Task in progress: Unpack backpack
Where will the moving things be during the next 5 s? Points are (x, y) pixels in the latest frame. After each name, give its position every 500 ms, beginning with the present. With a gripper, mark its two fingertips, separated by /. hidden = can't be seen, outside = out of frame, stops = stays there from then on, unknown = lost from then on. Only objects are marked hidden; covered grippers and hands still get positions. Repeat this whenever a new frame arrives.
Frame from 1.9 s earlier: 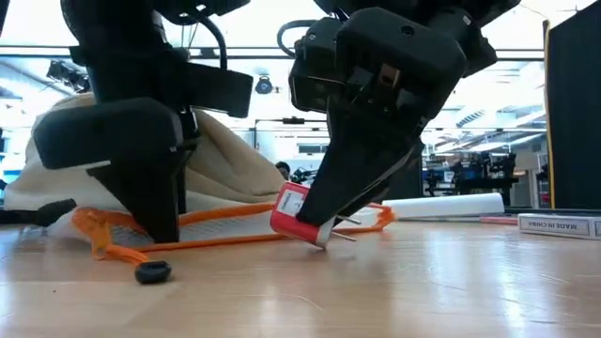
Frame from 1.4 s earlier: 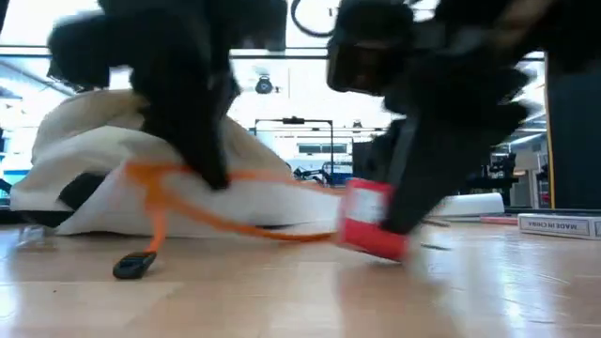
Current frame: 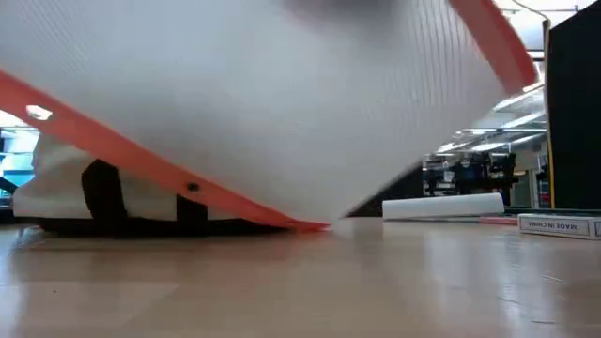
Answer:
white mesh pouch with orange trim: (254, 66) (246, 62) (233, 59) (219, 55) (205, 52) (202, 65) (202, 81) (204, 89) (206, 94) (208, 101) (210, 106)
red plug adapter: (317, 2) (284, 143) (287, 161) (300, 148) (313, 135) (316, 154) (316, 181) (319, 189) (324, 191) (333, 190) (339, 190)
beige backpack with black straps: (155, 167) (155, 167) (157, 171) (159, 175) (161, 179) (161, 182) stops
left gripper: outside outside outside outside outside outside (68, 45)/(75, 39) (74, 48)/(81, 43) (81, 53)/(89, 47) stops
right gripper: (324, 9)/(352, 4) (324, 17)/(360, 12) outside outside outside outside (476, 80)/(483, 73) outside outside outside (522, 92)/(539, 83)

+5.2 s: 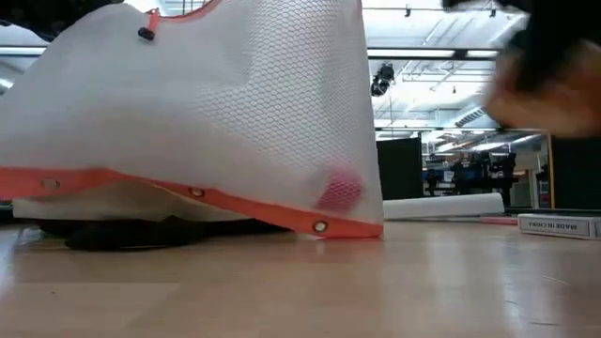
white mesh pouch with orange trim: (211, 107) (211, 114) (211, 119) (211, 122) (212, 124) (213, 125) (214, 125) (212, 123) (213, 125) (216, 129) (216, 131)
red plug adapter: (341, 190) (348, 196) (349, 200) (345, 203) (347, 203) (350, 203) (351, 204) (349, 204) (350, 205) (353, 207) (355, 207)
tan rounded bundle: (547, 94) hidden hidden (286, 54) (297, 192) (297, 193) stops
small white printed box: (565, 226) (565, 226) (565, 226) (565, 226) (565, 226) (565, 226) (565, 226) (567, 227) (549, 226) (499, 223) (499, 223)
left gripper: (85, 54)/(92, 49) (91, 56)/(99, 50) (97, 58)/(105, 53) (103, 62)/(111, 56) (107, 68)/(115, 62) (107, 69)/(115, 64) (107, 69)/(115, 64) (108, 66)/(115, 60) (110, 68)/(118, 63) (113, 75)/(120, 69) (115, 78)/(122, 72)
right gripper: (522, 92)/(539, 83) outside outside (280, 58)/(300, 52) outside outside (580, 194)/(596, 187) (565, 213)/(582, 210) (535, 210)/(539, 209) (492, 204)/(473, 202) (490, 229)/(475, 218)

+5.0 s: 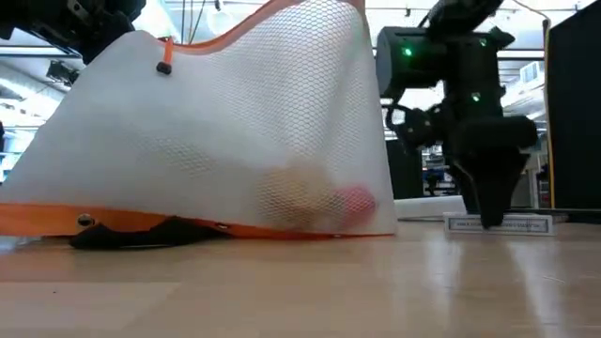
small white printed box: (499, 223) (495, 219) (389, 46) hidden hidden (312, 172) (314, 177) (313, 178) stops
whitish plastic packet: hidden hidden hidden hidden hidden hidden hidden hidden hidden (564, 187) (442, 19)
right gripper: (490, 229)/(475, 218) (488, 233)/(483, 223) (393, 45)/(400, 39) outside outside outside (520, 71)/(528, 66) outside outside outside (498, 17)/(515, 13)

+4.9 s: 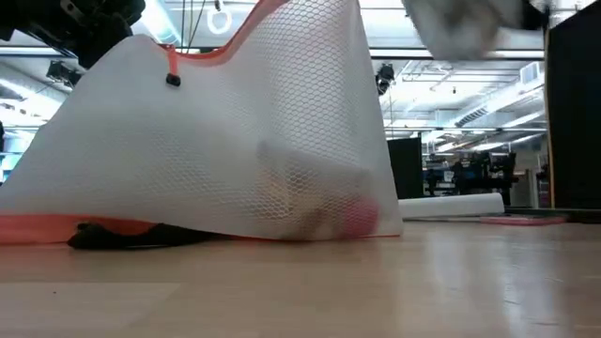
whitish plastic packet: (460, 19) (370, 20) (280, 20) (257, 75) (305, 158) (306, 160) stops

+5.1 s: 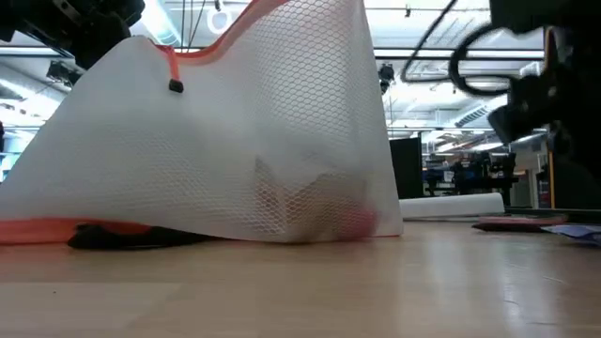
whitish plastic packet: (308, 163) (308, 165) (310, 167) (310, 167) (310, 167) (310, 168) (313, 172) stops
flat blue packet: (584, 234) (582, 234) (549, 185) (451, 41) hidden hidden (235, 195) stops
black pen: (539, 227) (537, 225) (537, 225) (537, 225) (537, 225) (537, 225) (537, 225) (537, 225) (537, 225) (505, 187) (465, 139)
right gripper: outside outside (584, 207)/(577, 190) (437, 49)/(443, 36) outside (265, 14)/(278, 10) (381, 47)/(391, 41) (479, 124)/(481, 117) (573, 213)/(565, 204) (542, 192)/(553, 181) (479, 143)/(516, 130)

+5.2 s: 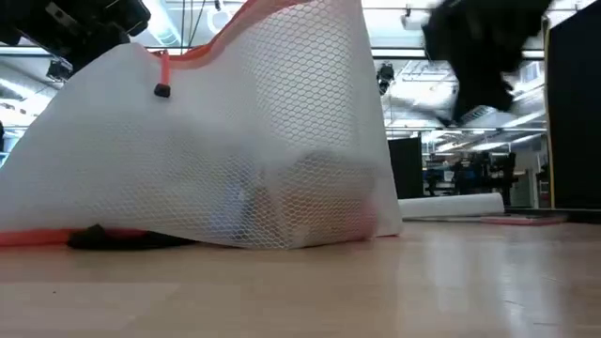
white mesh pouch with orange trim: (208, 139) (212, 139) (216, 139) (219, 141) stops
small white printed box: (313, 199) (315, 197) (318, 195) (322, 194) (325, 193) stops
whitish plastic packet: (314, 175) (317, 173) (321, 171) (324, 169) (327, 168) stops
flat blue packet: (235, 200) (237, 200) (240, 199) (244, 198) (248, 198) stops
white and teal box: (443, 207) (443, 207) (443, 207) (443, 207) (443, 207) (443, 207) (442, 207) (440, 206) (437, 201) (434, 197) (377, 54)
left gripper: (112, 90)/(119, 84) (116, 93)/(124, 87) (122, 96)/(130, 90) (122, 100)/(130, 94) (122, 104)/(130, 99) (122, 108)/(130, 102) stops
right gripper: (454, 124)/(501, 110) (358, 55)/(361, 46) (258, 38)/(277, 36) (329, 73)/(342, 70) (399, 109)/(408, 104) (452, 158)/(458, 151) (471, 210)/(473, 200) (472, 222)/(468, 208) (465, 210)/(460, 198) (458, 198)/(453, 188) (392, 52)/(399, 39)

